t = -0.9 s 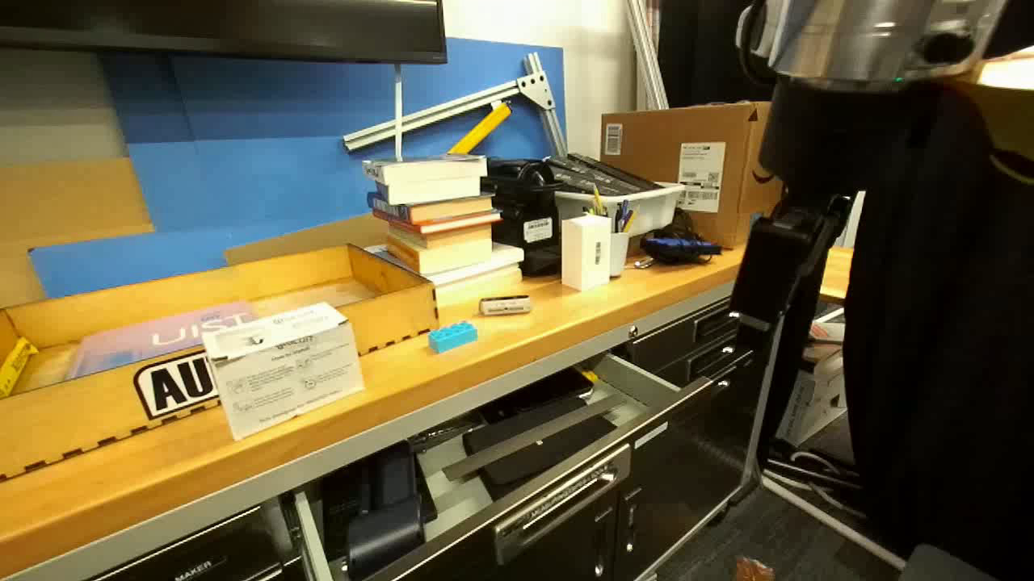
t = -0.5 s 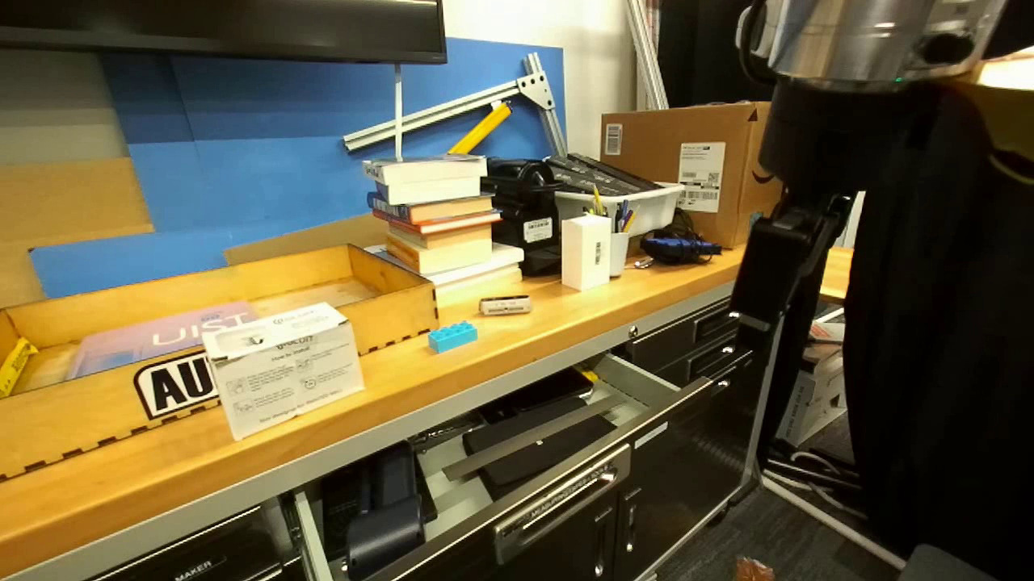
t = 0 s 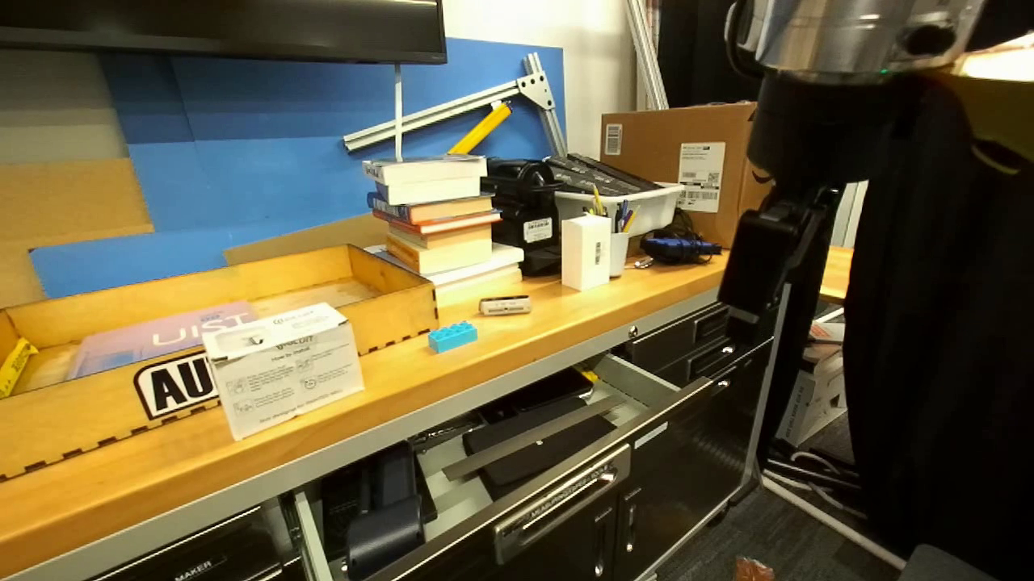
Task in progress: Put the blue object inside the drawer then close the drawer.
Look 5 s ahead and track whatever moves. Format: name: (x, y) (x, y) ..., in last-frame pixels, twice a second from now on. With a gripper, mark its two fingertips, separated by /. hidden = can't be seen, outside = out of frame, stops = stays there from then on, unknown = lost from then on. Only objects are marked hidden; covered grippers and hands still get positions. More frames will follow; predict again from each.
gripper: (782, 277)/(742, 334) (632, 261)/(586, 309) (506, 265)/(448, 305) (490, 291)/(428, 321) (488, 319)/(426, 343) (485, 324)/(423, 348) (488, 321)/(427, 343) (479, 322)/(422, 341) (482, 316)/(429, 336) (473, 331)/(431, 348) (475, 336)/(436, 353)

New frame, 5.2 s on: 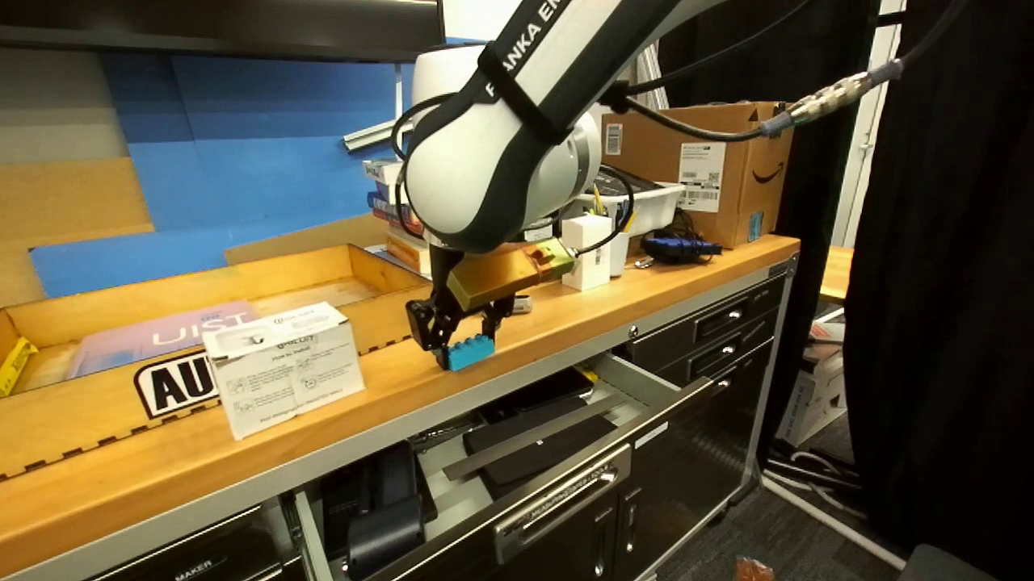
blue toy brick: (470, 352) (500, 382) (513, 413) (519, 434) (519, 434) (519, 434) (510, 426) (493, 410) hidden hidden hidden
black drawer with metal handle: (506, 470) (506, 470) (506, 470) (506, 470) (506, 470) (506, 470) (496, 466) (474, 457) (460, 448) (452, 444) (452, 444)
gripper: (486, 346)/(446, 364) (516, 375)/(473, 395) (534, 401)/(493, 421) (538, 419)/(490, 439) (571, 389)/(512, 415) (662, 436)/(601, 477) (630, 473)/(572, 507) (584, 435)/(528, 464) (549, 416)/(494, 439) (545, 419)/(489, 442) (531, 365)/(467, 391)

